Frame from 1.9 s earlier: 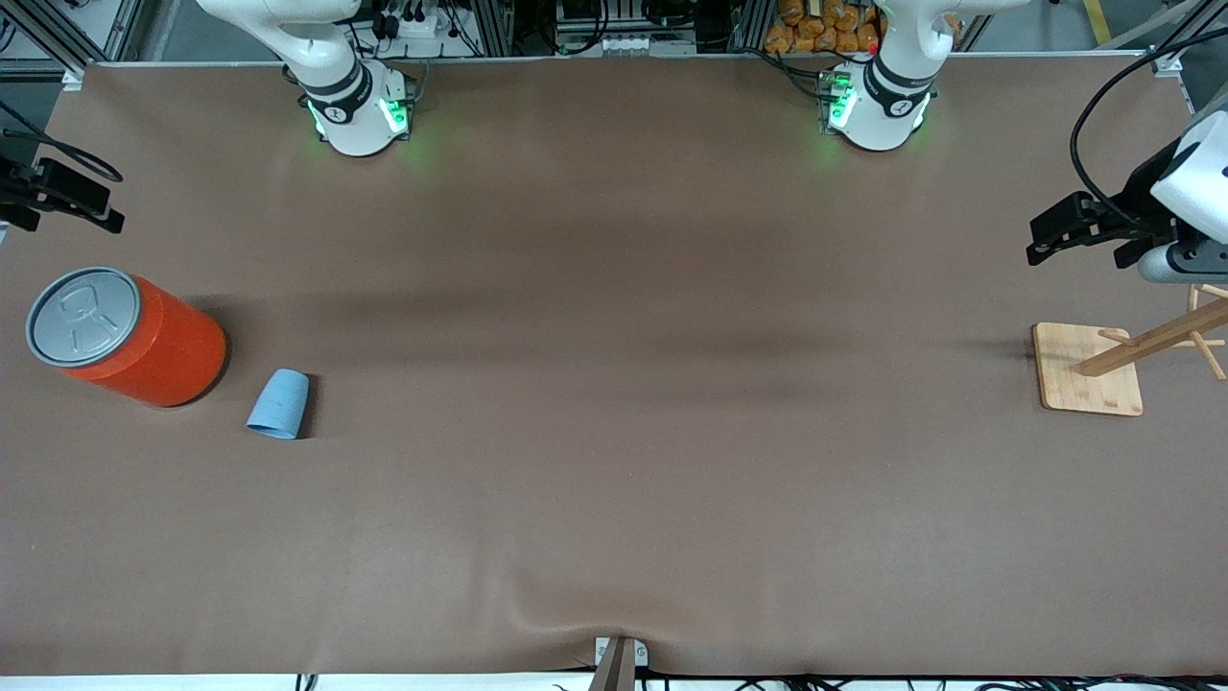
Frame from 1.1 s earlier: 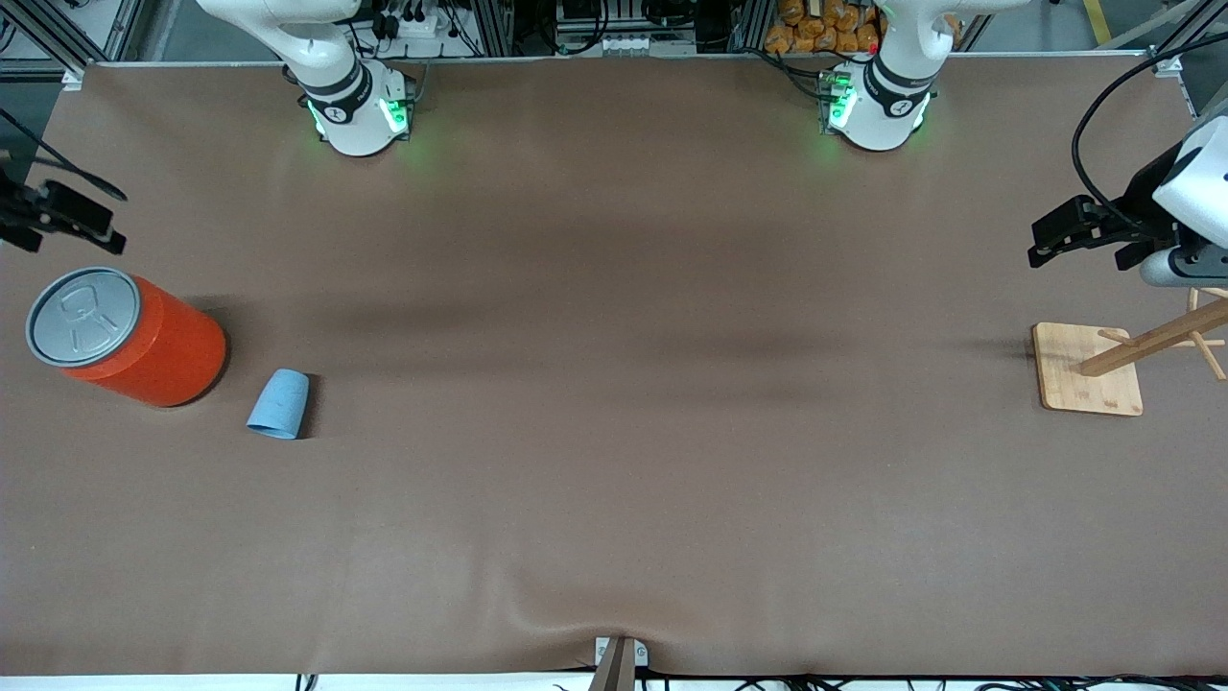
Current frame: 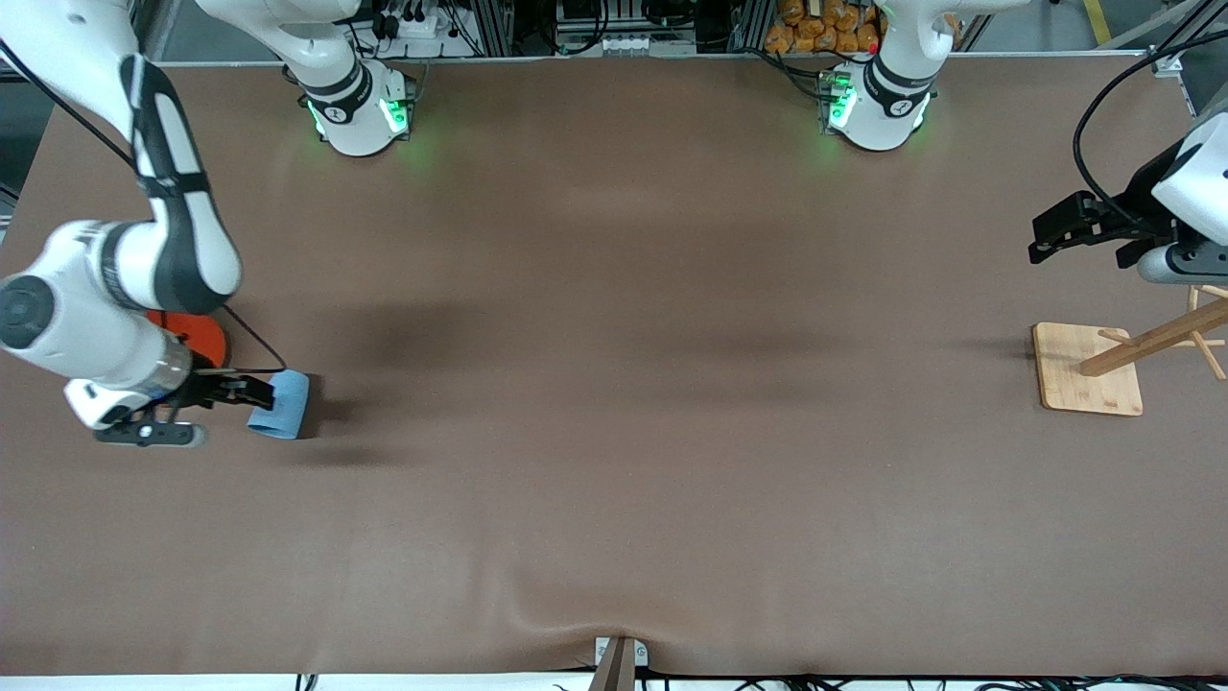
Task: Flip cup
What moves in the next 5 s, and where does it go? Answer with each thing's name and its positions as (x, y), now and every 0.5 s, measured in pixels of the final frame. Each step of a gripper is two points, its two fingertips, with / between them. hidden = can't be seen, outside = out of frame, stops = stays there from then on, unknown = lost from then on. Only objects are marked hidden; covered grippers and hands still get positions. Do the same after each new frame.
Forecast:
light blue cup: (280, 403) (282, 403) (278, 413) (274, 423) (369, 422) (481, 409) (541, 394) (554, 397) stops
robot's left gripper: (1035, 257)/(1115, 260) (1035, 258)/(1116, 261) (1035, 258)/(1115, 261) (1034, 258)/(1114, 261) (1034, 258)/(1114, 261) (1033, 258)/(1113, 261) (1031, 258)/(1111, 261) (1029, 260)/(1108, 264) (1026, 261)/(1105, 265) (990, 279)/(1062, 288) (940, 311)/(1001, 322)
robot's right gripper: (213, 403)/(269, 405) (254, 406)/(304, 408) (265, 417)/(307, 417) (246, 433)/(290, 421) (340, 457)/(376, 424) (485, 439)/(500, 397) (553, 418)/(557, 378) (566, 419)/(570, 375) (558, 429)/(563, 382) (547, 427)/(557, 379) (519, 430)/(532, 380)

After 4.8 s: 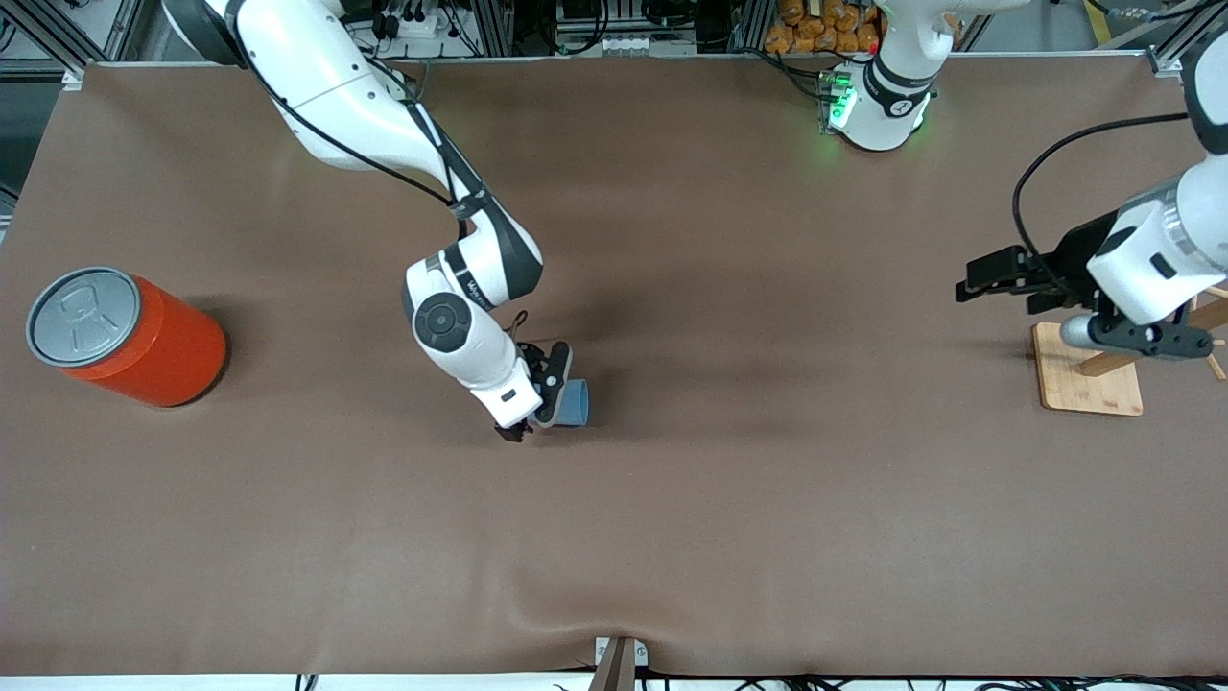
light blue cup: (555, 401) (555, 401) (555, 401) (555, 401) (555, 401) (555, 401) (555, 401) (553, 401) (550, 403) (555, 406) (668, 394)
robot's left gripper: (960, 295)/(1025, 306) (885, 338)/(931, 347) (779, 385)/(811, 391) (677, 403)/(702, 412) (610, 404)/(636, 411) (581, 399)/(608, 407) (566, 397)/(594, 405) (547, 395)/(571, 401) (550, 400)/(552, 401) (546, 404)/(548, 405) (599, 415)/(601, 416)
robot's right gripper: (528, 429)/(540, 380) (493, 435)/(510, 383) (404, 444)/(432, 390) (295, 411)/(335, 356) (164, 335)/(228, 296) (73, 300)/(147, 273) (49, 258)/(123, 244) (45, 221)/(118, 225) (7, 231)/(86, 239) (18, 253)/(97, 260) (20, 256)/(100, 263)

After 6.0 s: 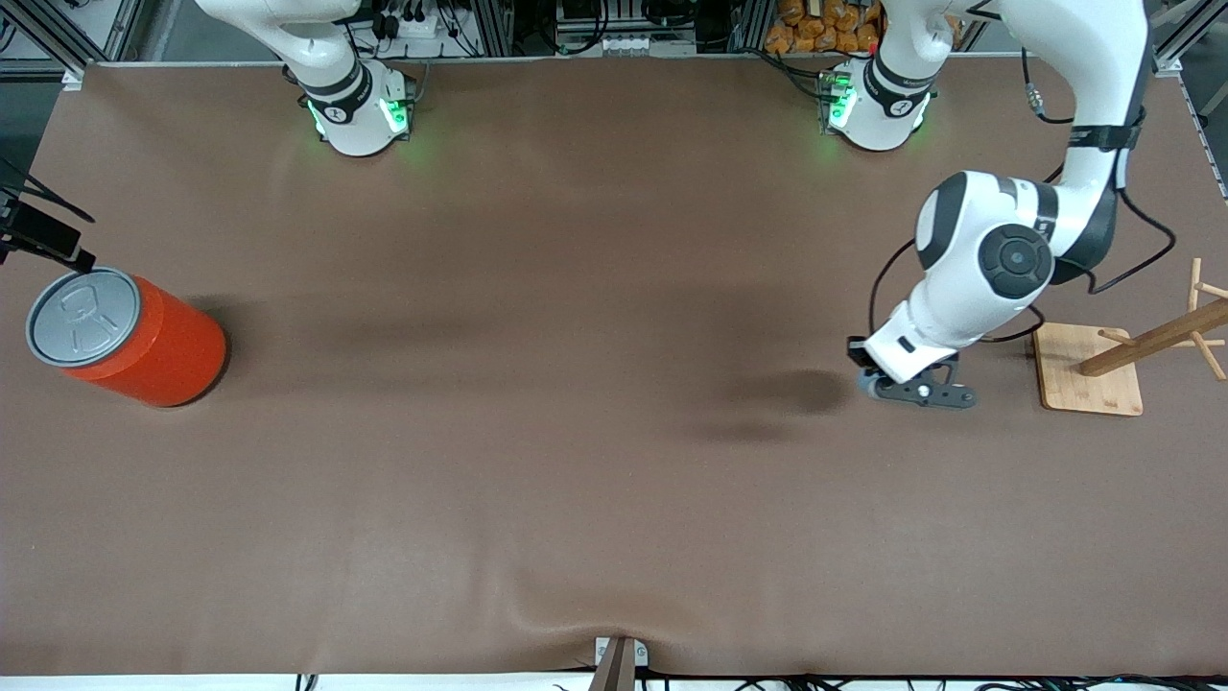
robot's left gripper: (868, 371)/(871, 371) (876, 357)/(879, 357) (865, 355)/(896, 358) (870, 352)/(929, 359) (902, 352)/(970, 358) (955, 362)/(1026, 364) (996, 256)/(1072, 257) (1038, 182)/(1121, 182) (1026, 240)/(1106, 240) (1089, 237)/(1178, 238) (1093, 241)/(1179, 242)

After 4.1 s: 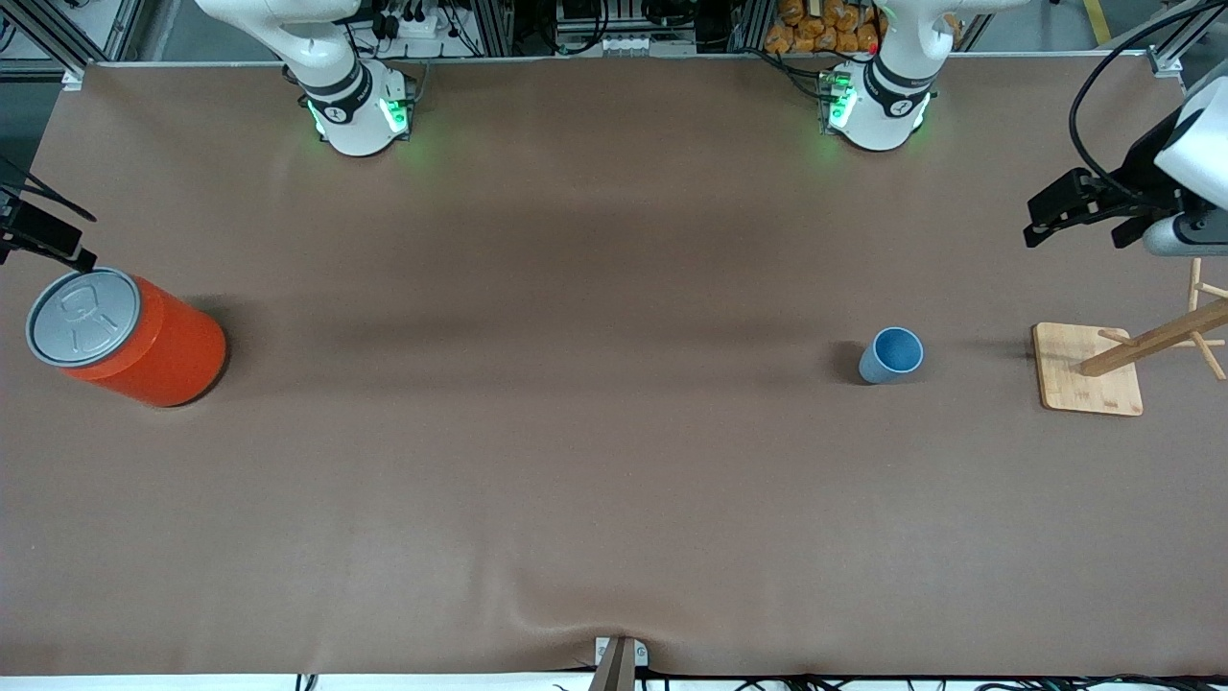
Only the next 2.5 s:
robot's left gripper: (1031, 241)/(1112, 240) (1103, 235)/(1192, 236) (1092, 241)/(1179, 242) stops

